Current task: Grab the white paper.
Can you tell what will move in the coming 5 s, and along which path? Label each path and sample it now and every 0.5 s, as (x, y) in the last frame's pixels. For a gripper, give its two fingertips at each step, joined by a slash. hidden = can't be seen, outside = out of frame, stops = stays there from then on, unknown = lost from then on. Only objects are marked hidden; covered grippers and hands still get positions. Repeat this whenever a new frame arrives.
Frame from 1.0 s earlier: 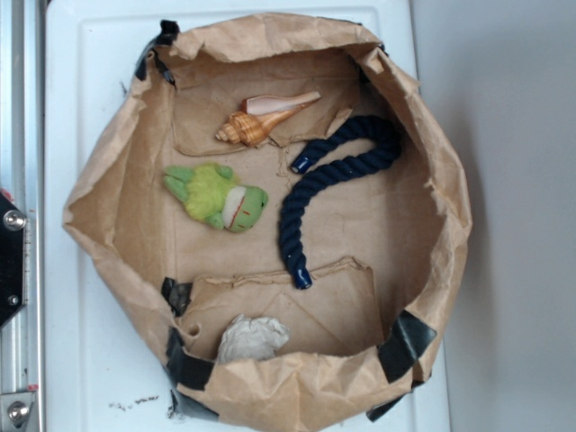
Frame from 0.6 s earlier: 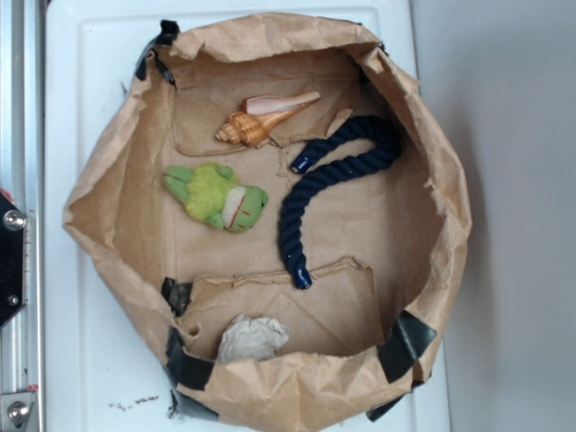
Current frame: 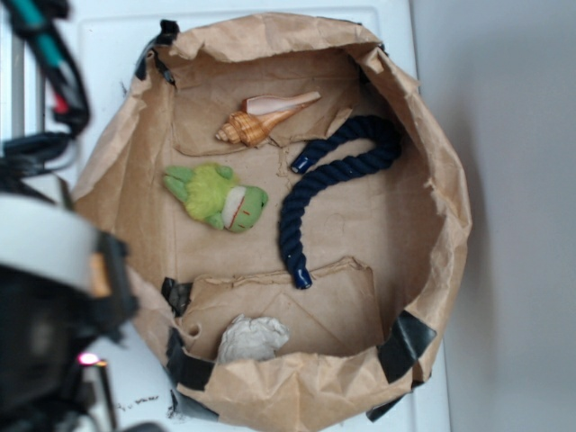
black robot gripper: outside (174, 310)/(151, 225) (191, 283)/(162, 205) (208, 257)/(173, 184) (220, 263)/(171, 198) (310, 288)/(252, 224) (292, 328)/(232, 268) (283, 338)/(223, 281) (268, 353)/(212, 297) (270, 357)/(215, 306) (278, 365)/(233, 333)

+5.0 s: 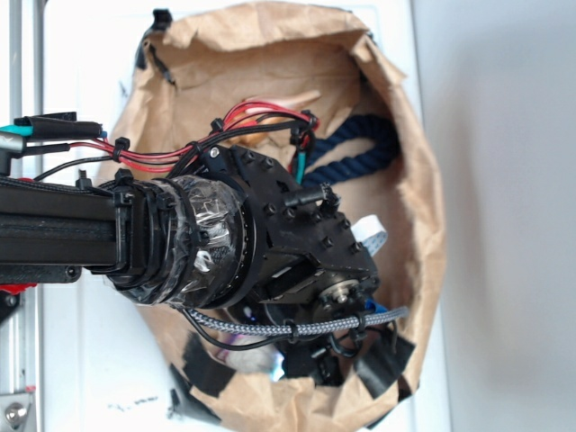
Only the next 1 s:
crumpled white paper: (251, 353) (259, 324) (267, 249)
black robot gripper: (278, 365)/(233, 333) (289, 329)/(242, 298) (298, 250)/(251, 220)

